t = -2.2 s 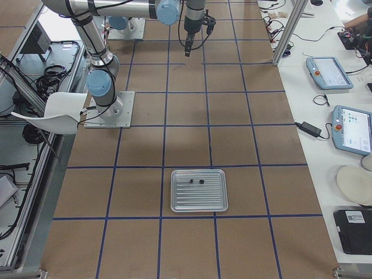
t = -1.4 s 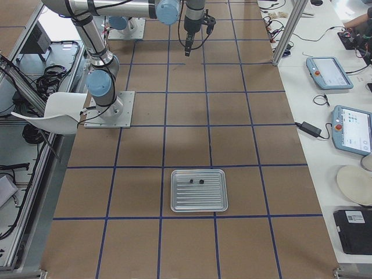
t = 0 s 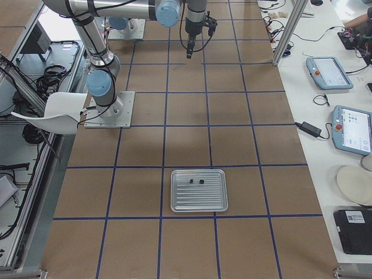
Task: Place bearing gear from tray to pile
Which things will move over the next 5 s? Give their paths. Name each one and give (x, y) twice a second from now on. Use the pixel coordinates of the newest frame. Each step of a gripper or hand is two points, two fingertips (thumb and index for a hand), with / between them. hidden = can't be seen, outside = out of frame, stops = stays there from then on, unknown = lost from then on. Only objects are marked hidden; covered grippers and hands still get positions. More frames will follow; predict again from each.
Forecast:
small black bearing gear: (191, 181) (191, 181) (191, 181) (191, 181) (191, 181) (191, 181) (191, 181) (191, 181) (191, 181) (193, 171) (198, 140)
robot's right gripper: (191, 47)/(189, 58) (194, 64)/(195, 78) (197, 92)/(202, 107) (194, 122)/(203, 137) (195, 150)/(208, 164) (191, 166)/(205, 178) (191, 171)/(201, 180) (190, 175)/(199, 183) (190, 178)/(196, 183) (188, 182)/(190, 184) (193, 151)/(195, 153)

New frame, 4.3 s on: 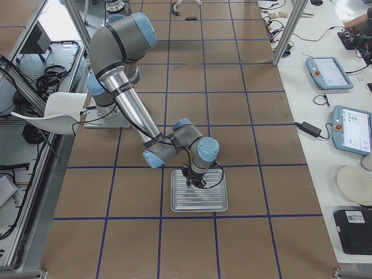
small black bearing gear: (191, 181) (196, 150) (201, 119) (202, 83) hidden hidden hidden hidden hidden hidden hidden
robot's left gripper: outside outside outside outside outside outside outside outside/(198, 7) (191, 23)/(192, 31) (190, 40)/(191, 47) (189, 51)/(189, 59)
robot's right gripper: (189, 182)/(191, 184) (191, 167)/(193, 169) (199, 120)/(200, 123) (204, 80)/(205, 82) (198, 55)/(198, 57) (192, 50)/(192, 52) (190, 47)/(190, 49) (191, 47)/(190, 49) (196, 47)/(195, 57) (204, 62)/(204, 74) (206, 87)/(208, 101)

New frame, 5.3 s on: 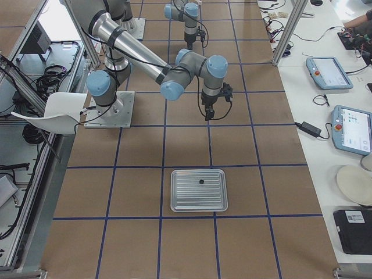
small black bearing gear: hidden hidden hidden (201, 30) (198, 18) (196, 10) (194, 13) (194, 13) (194, 13) (194, 13) hidden
small black bearing gear: (202, 181) (202, 181) (202, 181) (202, 181) (202, 181) (202, 181) (202, 181) (204, 157) (207, 130) (209, 102) (204, 82)
robot's left gripper: (189, 51)/(189, 59) (190, 54)/(190, 58) (195, 47)/(196, 50) (201, 23)/(201, 25) (196, 10)/(196, 12) (195, 9)/(195, 12) (195, 5)/(195, 11) (199, 4)/(201, 10) outside outside outside
robot's right gripper: (204, 104)/(207, 119) (200, 133)/(205, 149) (203, 161)/(211, 177) (203, 171)/(210, 186) (203, 174)/(208, 186) (203, 175)/(207, 186) (203, 178)/(205, 184) (200, 181)/(201, 185) (205, 151)/(206, 155) (211, 102)/(212, 106) (207, 65)/(207, 68)

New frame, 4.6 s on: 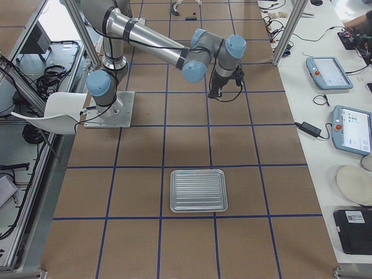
small black bearing gear: (210, 96) (203, 79) (195, 62) (192, 54) (193, 55) hidden hidden hidden hidden hidden hidden
robot's left gripper: outside outside outside outside (199, 4)/(199, 11) (195, 30)/(195, 38) (193, 44)/(194, 53) (192, 50)/(193, 57) (193, 54)/(194, 56) (199, 43)/(199, 45) (197, 20)/(197, 22)
robot's right gripper: (212, 93)/(212, 97) (204, 60)/(204, 62) (197, 52)/(196, 55) (191, 50)/(191, 52) (198, 45)/(198, 54) (207, 50)/(206, 61) (200, 48)/(198, 60) (192, 45)/(190, 57) (192, 46)/(190, 59) (190, 49)/(189, 61) (188, 49)/(187, 60)

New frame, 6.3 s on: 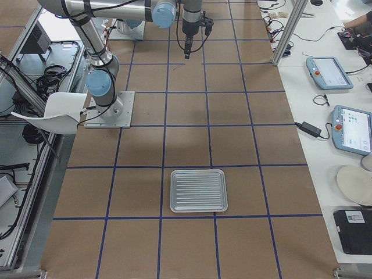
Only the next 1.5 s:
human hand: (346, 28)/(343, 27) (337, 20)/(334, 19) (328, 13)/(324, 10) (319, 5)/(315, 2)
robot's left gripper: (195, 4)/(195, 9) (194, 1)/(196, 9) outside/(195, 5) outside

